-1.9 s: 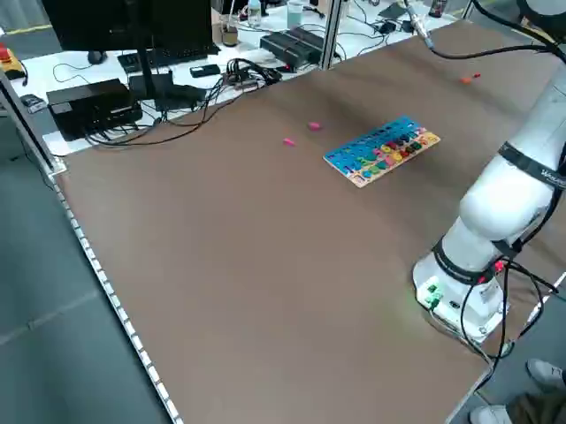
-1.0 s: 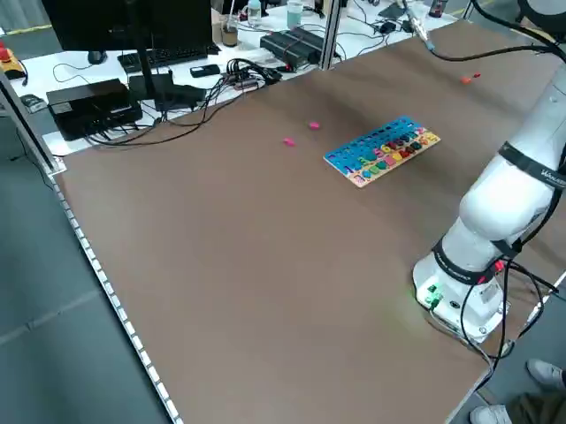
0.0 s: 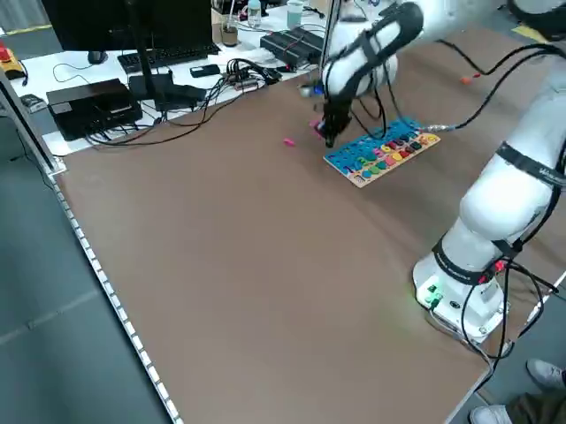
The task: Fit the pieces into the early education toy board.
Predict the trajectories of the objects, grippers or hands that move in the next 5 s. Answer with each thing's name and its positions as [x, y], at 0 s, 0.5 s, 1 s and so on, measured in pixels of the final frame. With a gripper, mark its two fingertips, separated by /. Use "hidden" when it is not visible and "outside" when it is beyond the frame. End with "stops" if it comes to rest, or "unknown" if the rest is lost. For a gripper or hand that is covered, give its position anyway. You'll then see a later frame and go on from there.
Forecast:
colorful educational puzzle board: [382, 151] [382, 151] [383, 151] [392, 146] [406, 139] [424, 128] [430, 125] [434, 123] stops
left gripper: [329, 147]/[320, 135] [333, 158]/[326, 148] [337, 169]/[332, 162] [349, 167]/[345, 161] [365, 157]/[362, 152] [387, 147]/[385, 142] [380, 131]/[377, 125] [364, 114]/[362, 107] [349, 97]/[348, 88] [328, 112]/[326, 104] [315, 123]/[313, 115]
right gripper: outside outside [463, 41]/[476, 37] [460, 50]/[474, 47] [455, 64]/[471, 64] [460, 77]/[479, 79] [461, 79]/[478, 81] [461, 79]/[475, 79] [461, 79]/[471, 78] outside outside

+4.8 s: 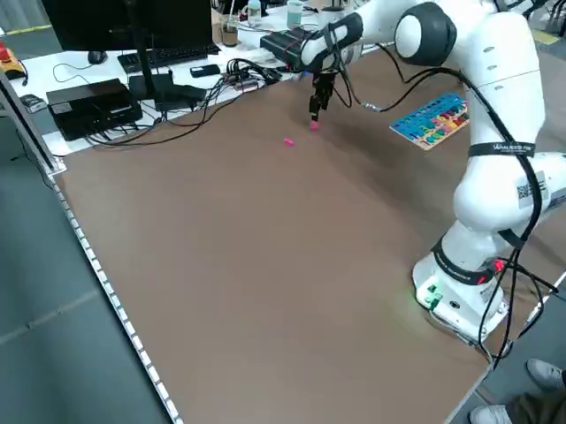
rounded pink piece: [314, 125] [314, 125] [314, 125] [314, 125] [314, 125] [314, 125] [313, 125] [315, 124] [323, 121] [369, 119] [416, 117]
left gripper: [315, 121]/[313, 113] [314, 127]/[313, 118] [314, 132]/[312, 123] [314, 131]/[312, 123] [314, 131]/[312, 123] [314, 131]/[312, 124] [313, 130]/[312, 123] [315, 129]/[313, 122] [323, 125]/[321, 117] [369, 123]/[368, 115] [416, 121]/[415, 113]
right gripper: outside outside outside outside outside outside outside outside [461, 114]/[470, 115] [459, 103]/[468, 103] [457, 92]/[466, 91]

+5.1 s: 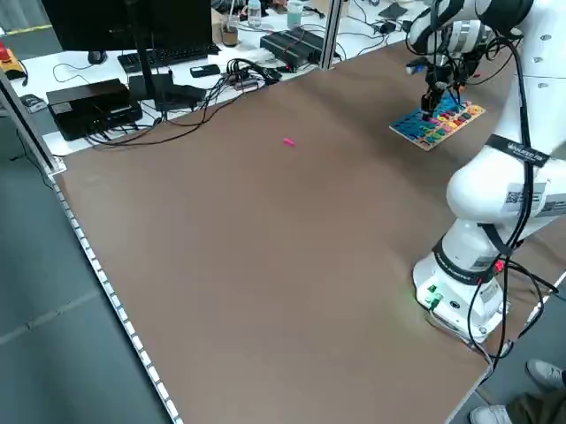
rounded pink piece: [425, 117] [436, 125] [434, 130] [430, 135] [426, 139] stops
left gripper: [425, 120]/[424, 113] [436, 129]/[434, 122] [435, 134]/[433, 127] [431, 138]/[429, 131] [426, 141]/[424, 135] [425, 143]/[424, 136] stops

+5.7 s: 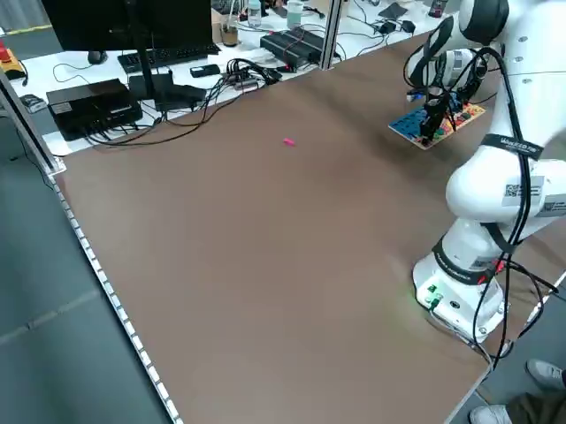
right gripper: [459, 95]/[468, 94] [459, 94]/[468, 93] [460, 94]/[468, 92] [461, 91]/[470, 91] [466, 83]/[474, 84] [469, 79]/[477, 79] stops

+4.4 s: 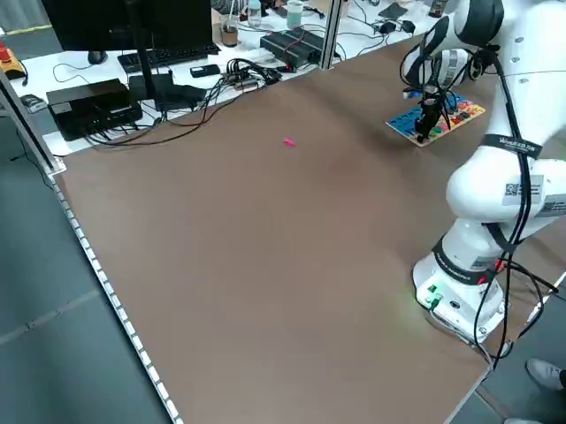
left gripper: [420, 142]/[419, 135] [419, 142]/[419, 135] [419, 142]/[418, 135] [419, 141]/[418, 134] [418, 140]/[417, 133] [417, 139]/[417, 132] [417, 138]/[416, 132] [410, 131]/[409, 125] [399, 121]/[398, 113] [388, 110]/[387, 101] [357, 116]/[355, 107]

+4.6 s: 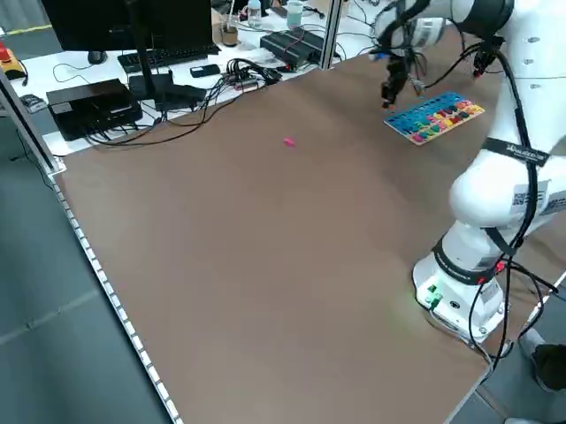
narrow pink piece: [288, 141] [288, 141] [288, 141] [288, 141] [288, 141] [288, 141] [288, 141] [294, 138] [309, 130] [339, 124] [390, 122]
narrow red piece: [477, 76] hidden hidden hidden hidden hidden hidden hidden hidden [457, 96] [457, 97]
left gripper: [386, 108]/[385, 99] [350, 118]/[348, 109] [314, 128]/[311, 119] [292, 136]/[288, 128] [289, 142]/[286, 134] [288, 145]/[286, 137] [288, 146]/[287, 139] [294, 143]/[293, 136] [309, 135]/[308, 128] [339, 129]/[338, 122] [390, 126]/[389, 119]
right gripper: [474, 76]/[480, 75] outside outside outside outside outside outside [452, 95]/[459, 95] stops

